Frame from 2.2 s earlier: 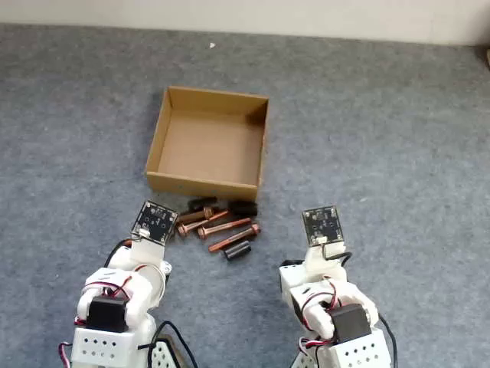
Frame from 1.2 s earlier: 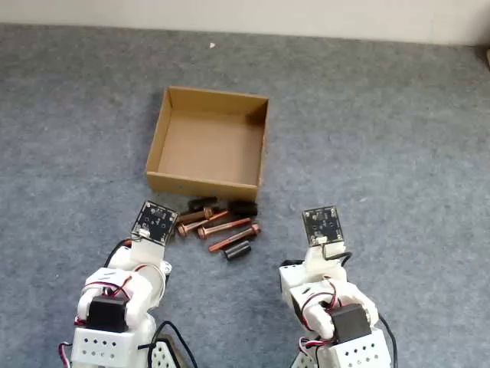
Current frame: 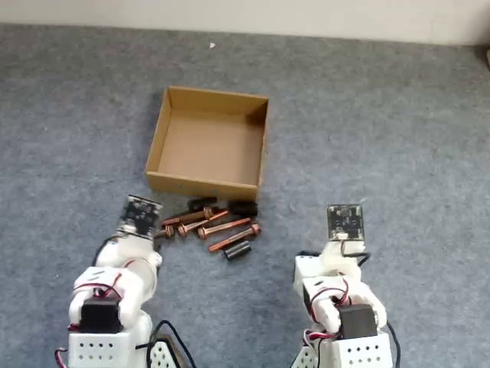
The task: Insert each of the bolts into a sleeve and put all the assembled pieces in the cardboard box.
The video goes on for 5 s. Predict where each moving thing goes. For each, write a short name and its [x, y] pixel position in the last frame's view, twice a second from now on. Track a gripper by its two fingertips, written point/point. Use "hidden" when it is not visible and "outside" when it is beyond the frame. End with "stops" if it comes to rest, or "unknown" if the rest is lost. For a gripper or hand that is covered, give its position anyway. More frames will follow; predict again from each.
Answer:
left gripper: [138, 252]/[144, 254] [124, 251]/[131, 253] [111, 251]/[117, 251] [103, 253]/[109, 253] [100, 254]/[106, 254] [100, 254]/[106, 254] [100, 254]/[106, 254] [100, 254]/[106, 254] [101, 253]/[107, 253] [102, 252]/[108, 252] [109, 246]/[117, 248]
right gripper: [302, 253]/[312, 252] [280, 251]/[291, 245] [257, 249]/[270, 238] [236, 261]/[242, 238] [234, 261]/[234, 235] [232, 259]/[232, 236] [232, 258]/[231, 237] [239, 258]/[234, 245] [240, 252]/[241, 239] [241, 245]/[247, 234] [250, 236]/[260, 228]

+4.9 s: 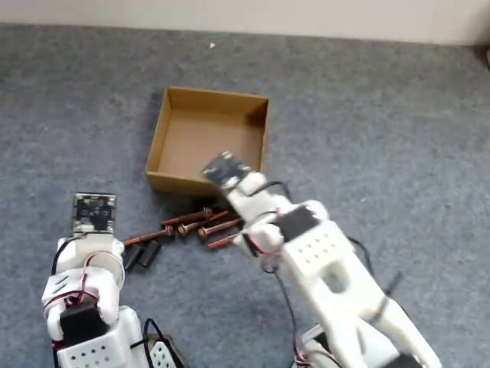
black sleeve: hidden [294, 215] [302, 209] [304, 207] [304, 207] [305, 204] [296, 193] [244, 200] [237, 202] [230, 205] [227, 206]
black sleeve: [202, 203] [202, 203] hidden hidden hidden hidden hidden [186, 200] hidden hidden hidden
copper bolt: [188, 218] [188, 218] [188, 218] hidden hidden hidden hidden [165, 153] [183, 154] [200, 155] [209, 157]
left gripper: [103, 251]/[109, 251] [134, 229]/[148, 237] [169, 211]/[184, 225] [186, 206]/[198, 223] [185, 212]/[192, 219] [180, 201]/[188, 207] [162, 183]/[175, 188] [157, 153]/[175, 152] [175, 153]/[194, 152] [193, 153]/[212, 151] [201, 156]/[221, 154]
right gripper: [242, 239]/[252, 230] [280, 223]/[293, 218] [295, 213]/[310, 211] [297, 212]/[312, 209] [297, 212]/[312, 209] [297, 209]/[313, 207] [286, 200]/[305, 198] [233, 207]/[253, 199] [226, 209]/[245, 198] [219, 211]/[236, 197] [217, 213]/[233, 197]

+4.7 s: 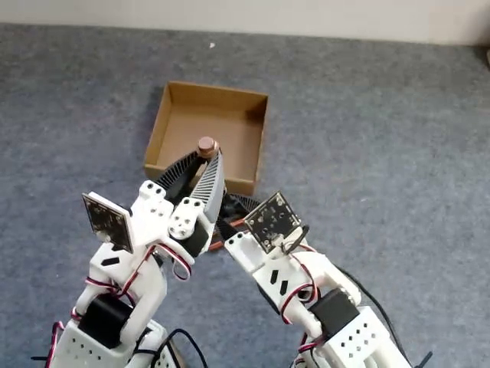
black sleeve: [227, 205] [227, 207] [233, 204] [242, 200] [244, 203] [244, 204] [242, 186] [242, 173] [243, 161] hidden hidden
copper bolt: [207, 155] [210, 159] [220, 169] [237, 183] [242, 195] [243, 199] [241, 182] [241, 170] [242, 158] hidden hidden
left gripper: [200, 153]/[220, 151] [201, 158]/[221, 156] [208, 165]/[228, 165] [217, 172]/[238, 178] [187, 170]/[202, 175] [149, 172]/[157, 174] [124, 194]/[132, 195] [122, 195]/[130, 196] stops
right gripper: [217, 212]/[233, 197] [218, 213]/[233, 197] [224, 210]/[239, 194] [235, 205]/[248, 190] [236, 210]/[252, 197] [235, 212]/[253, 201] [233, 195]/[250, 186] [234, 181]/[250, 173] [235, 167]/[250, 161] [235, 173]/[248, 164] [235, 193]/[243, 179]

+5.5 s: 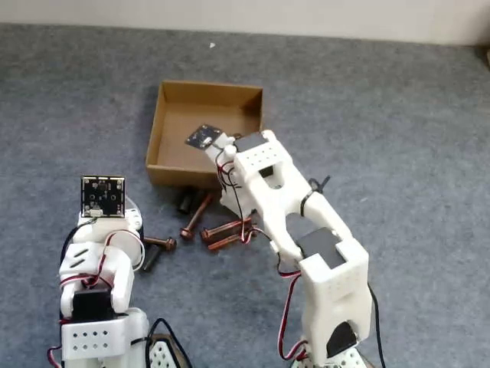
black sleeve: hidden hidden hidden hidden [301, 194] [309, 192] stops
black sleeve: [151, 258] [151, 258] [151, 258] [151, 258] [151, 258] [151, 258] [152, 260] [154, 264] stops
black sleeve: hidden hidden hidden hidden [132, 257] [132, 257] [133, 260] [134, 266] [133, 269] stops
left gripper: [119, 196]/[127, 197] [119, 196]/[127, 197] [119, 197]/[127, 197] [119, 206]/[128, 208] [121, 223]/[135, 234] [130, 228]/[141, 247] [139, 231]/[145, 248] [146, 233]/[149, 244] [150, 229]/[152, 238] [153, 221]/[156, 230] [155, 214]/[159, 222]
right gripper: [234, 212]/[239, 193] [240, 212]/[241, 198] [245, 208]/[249, 195] [265, 215]/[276, 205] [294, 199]/[309, 196] [302, 196]/[317, 194] stops

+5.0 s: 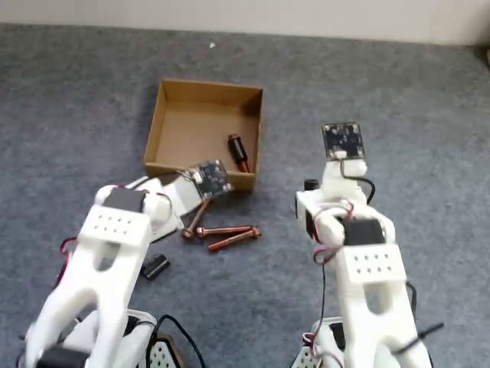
black sleeve: [312, 189] [292, 192] [271, 200] [251, 209] [244, 212] [241, 215] [240, 216] [243, 214] [247, 212] [248, 212] [251, 211]
copper bolt: hidden hidden [178, 146] [201, 162] [230, 178] [239, 182] [238, 183] [238, 185] [235, 186] [239, 197] [251, 209]
left gripper: [155, 214]/[159, 222] [154, 175]/[166, 179] [162, 151]/[180, 151] [192, 159]/[211, 162] [221, 174]/[241, 180] [230, 179]/[250, 184] [229, 180]/[249, 184] [229, 181]/[249, 185] [224, 183]/[247, 186] [223, 191]/[250, 200] [213, 195]/[240, 209]
right gripper: [304, 195]/[319, 192] [283, 196]/[301, 194] [262, 204]/[280, 199] [243, 215]/[260, 207] [236, 219]/[253, 210] [233, 221]/[250, 212] [231, 222]/[248, 213] [235, 220]/[251, 210] [239, 219]/[255, 208] [239, 218]/[256, 207] [242, 216]/[259, 205]

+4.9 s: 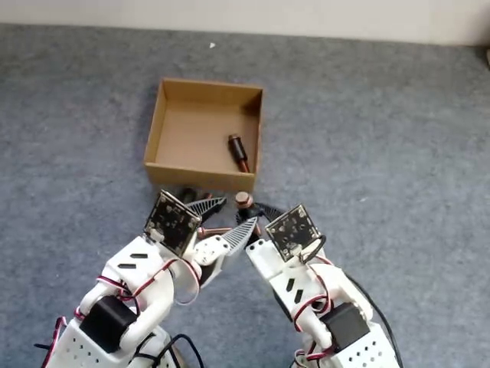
black sleeve: [247, 212] [263, 205] [265, 211] [247, 155] [220, 133] [220, 141] hidden hidden hidden hidden [208, 163]
copper bolt: [248, 211] [264, 203] [266, 209] [247, 151] [220, 133] [220, 140] hidden hidden hidden hidden [206, 160]
left gripper: [226, 199]/[257, 218] [164, 176]/[172, 176] [141, 210]/[149, 212] [136, 213]/[143, 215] [127, 215]/[135, 215] [117, 220]/[125, 220] [109, 222]/[116, 222] [103, 225]/[110, 225] stops
right gripper: [239, 218]/[256, 206] [253, 208]/[273, 200] [256, 214]/[274, 205] [237, 159]/[256, 152] [212, 140]/[229, 133] [209, 151]/[225, 144] [190, 178]/[210, 170] [177, 201]/[198, 199] [180, 204]/[194, 206] [197, 198]/[211, 200] [219, 209]/[234, 209]

